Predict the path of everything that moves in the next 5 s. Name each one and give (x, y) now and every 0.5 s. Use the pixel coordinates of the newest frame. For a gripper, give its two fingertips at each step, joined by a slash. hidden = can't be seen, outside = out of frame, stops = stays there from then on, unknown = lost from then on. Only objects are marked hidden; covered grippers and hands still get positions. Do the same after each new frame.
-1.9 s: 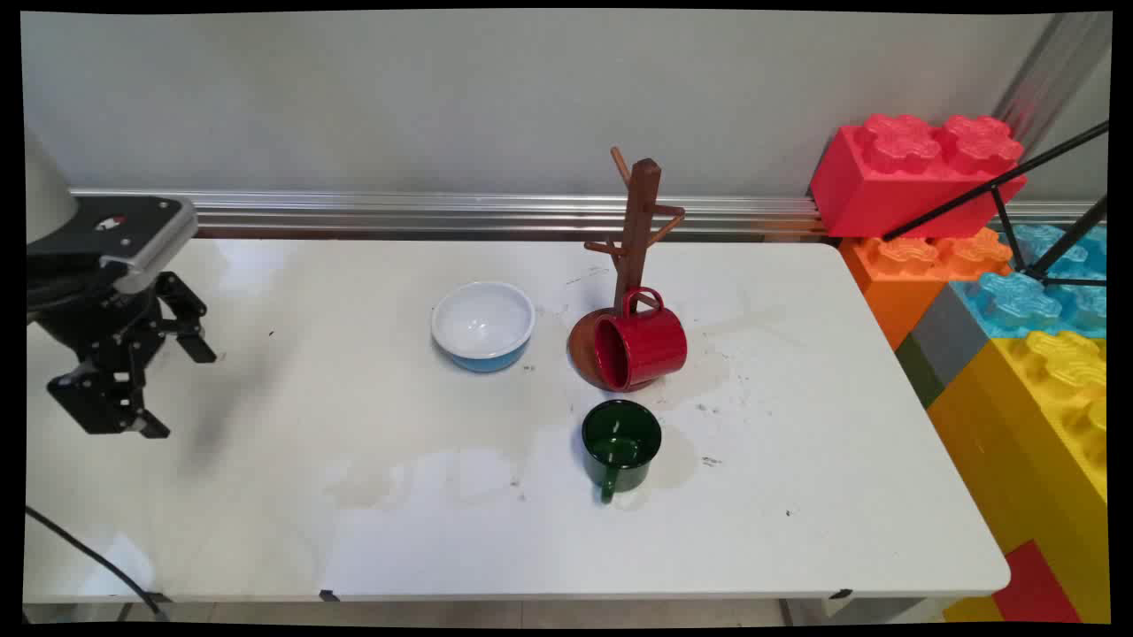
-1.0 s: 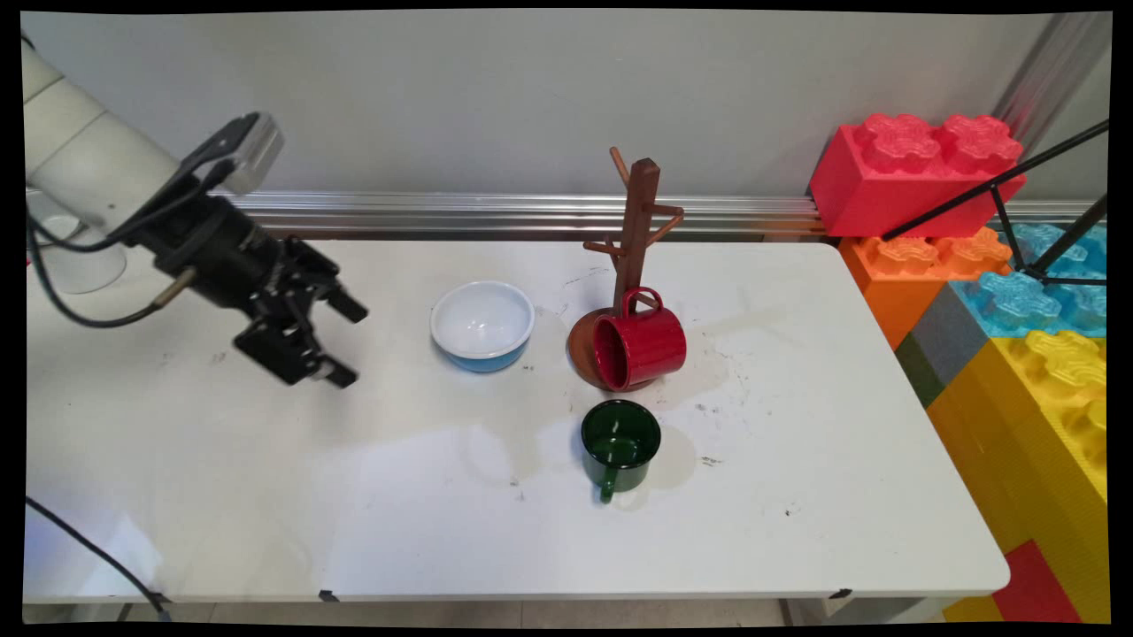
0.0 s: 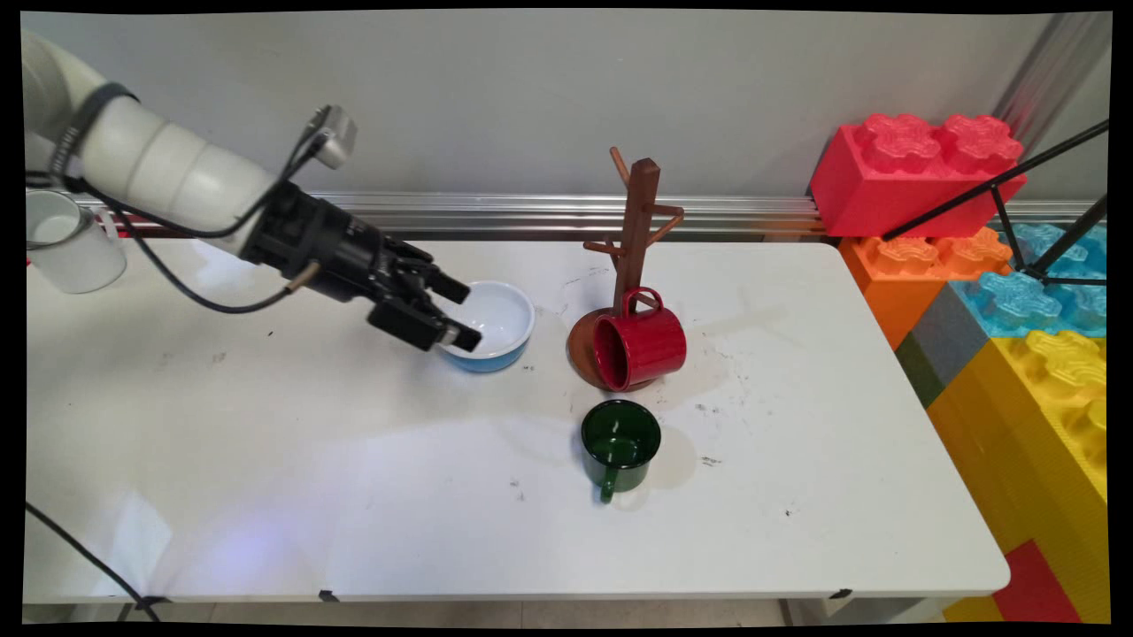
black robot gripper: (476, 341)/(467, 294) (528, 351)/(507, 309) (565, 359)/(536, 322) (592, 359)/(560, 328) (607, 361)/(575, 331) (623, 360)/(590, 334) (636, 359)/(602, 334) (646, 358)/(612, 334) (643, 352)/(626, 342) stops

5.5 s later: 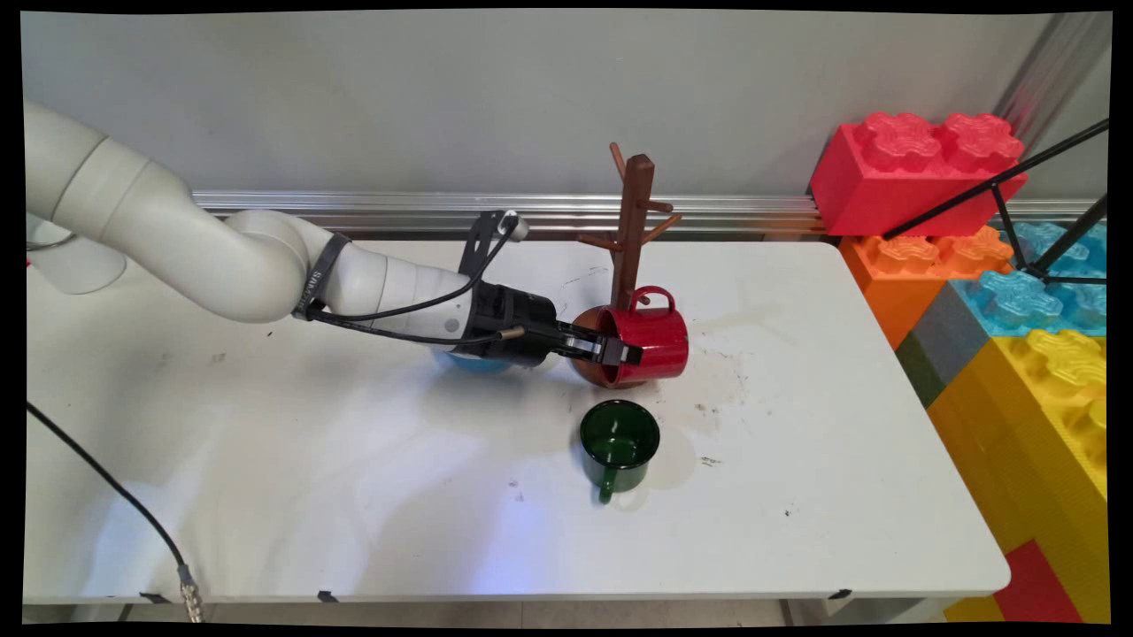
red mug: (644, 341) (662, 348) (674, 353) (662, 356) (618, 355) (573, 354) (510, 365) (468, 394) (449, 418) (439, 430) (437, 428)
black robot gripper: (641, 356)/(632, 350) (658, 363)/(648, 356) (670, 369)/(659, 362) (656, 374)/(648, 366) (611, 375)/(606, 367) (565, 376)/(563, 368) (501, 391)/(501, 382) (464, 421)/(462, 412) (456, 446)/(452, 437) (453, 460)/(450, 451) (457, 466)/(450, 452)

